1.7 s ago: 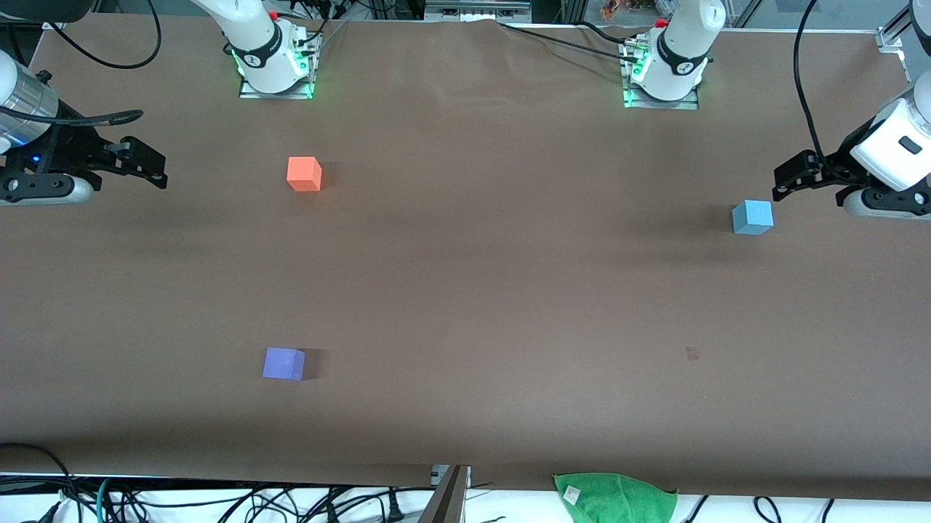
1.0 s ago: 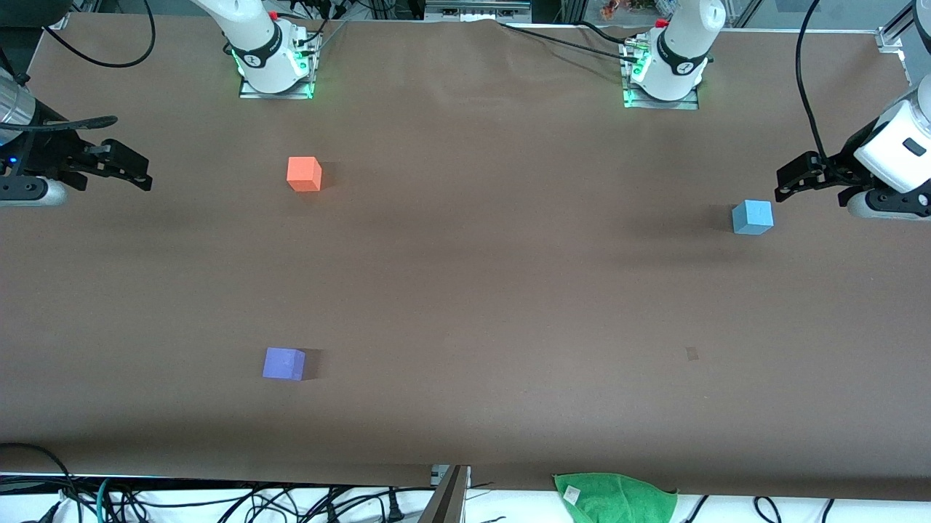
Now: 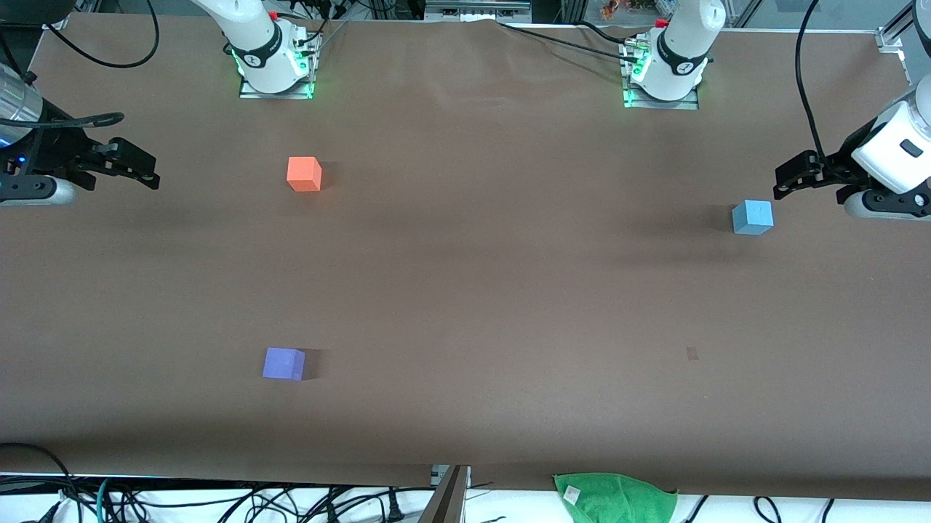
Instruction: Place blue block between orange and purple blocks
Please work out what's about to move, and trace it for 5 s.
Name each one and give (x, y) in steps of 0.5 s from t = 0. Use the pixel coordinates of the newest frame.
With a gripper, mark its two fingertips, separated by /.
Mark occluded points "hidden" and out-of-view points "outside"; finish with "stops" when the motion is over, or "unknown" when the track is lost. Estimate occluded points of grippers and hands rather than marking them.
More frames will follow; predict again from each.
robot's left gripper: (777, 194)/(835, 197) (777, 194)/(835, 197) (777, 194)/(835, 197) (777, 194)/(835, 197) (776, 190)/(833, 193) (793, 192)/(847, 193) (782, 223)/(828, 226) (745, 220)/(785, 224) (728, 213)/(767, 218) (738, 214)/(777, 219) (736, 218)/(768, 221)

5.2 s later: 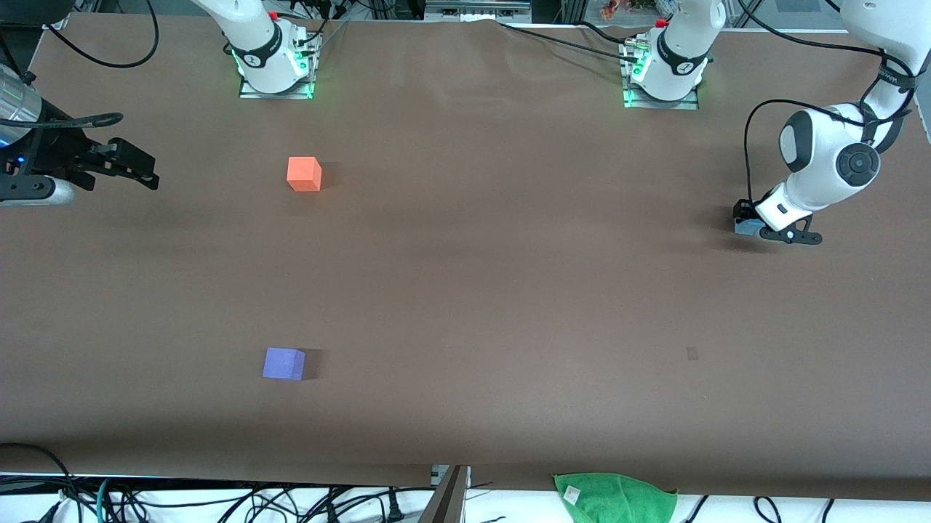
light blue block: (752, 216) (763, 225) (715, 238) hidden hidden hidden hidden (468, 241) stops
robot's left gripper: (739, 220)/(761, 222) (751, 225)/(775, 229) (730, 237)/(758, 242) (590, 243)/(616, 248) (477, 250)/(500, 251) (457, 242)/(479, 243) (448, 246)/(485, 248) (494, 243)/(540, 240) (621, 247)/(675, 239) (712, 238)/(768, 230) (748, 214)/(807, 211)
robot's right gripper: (95, 185)/(154, 184) (95, 185)/(153, 184) (94, 185)/(152, 184) (91, 185)/(149, 185) (93, 187)/(150, 188) (108, 199)/(163, 199) (127, 214)/(180, 214) (149, 219)/(199, 218) (275, 221)/(321, 223) (410, 222)/(451, 229) (449, 222)/(488, 226)

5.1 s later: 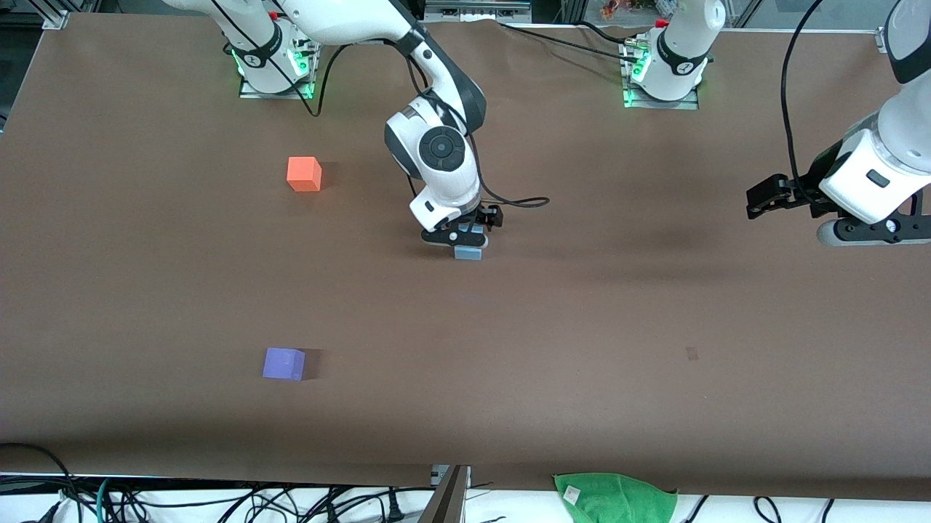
light blue block: (468, 241) (468, 241) (468, 241) (383, 258) (301, 274) stops
robot's left gripper: (751, 212)/(809, 211) (746, 207)/(803, 206) (767, 197)/(826, 201) (758, 181)/(816, 186) stops
robot's right gripper: (449, 224)/(488, 228) (448, 239)/(485, 242) (457, 246)/(480, 247) (387, 266)/(412, 266) (286, 270)/(310, 270) (286, 266)/(308, 266) (285, 267)/(312, 267) (269, 260)/(308, 257) (213, 215)/(258, 210) (165, 197)/(215, 191) (130, 184)/(183, 179)

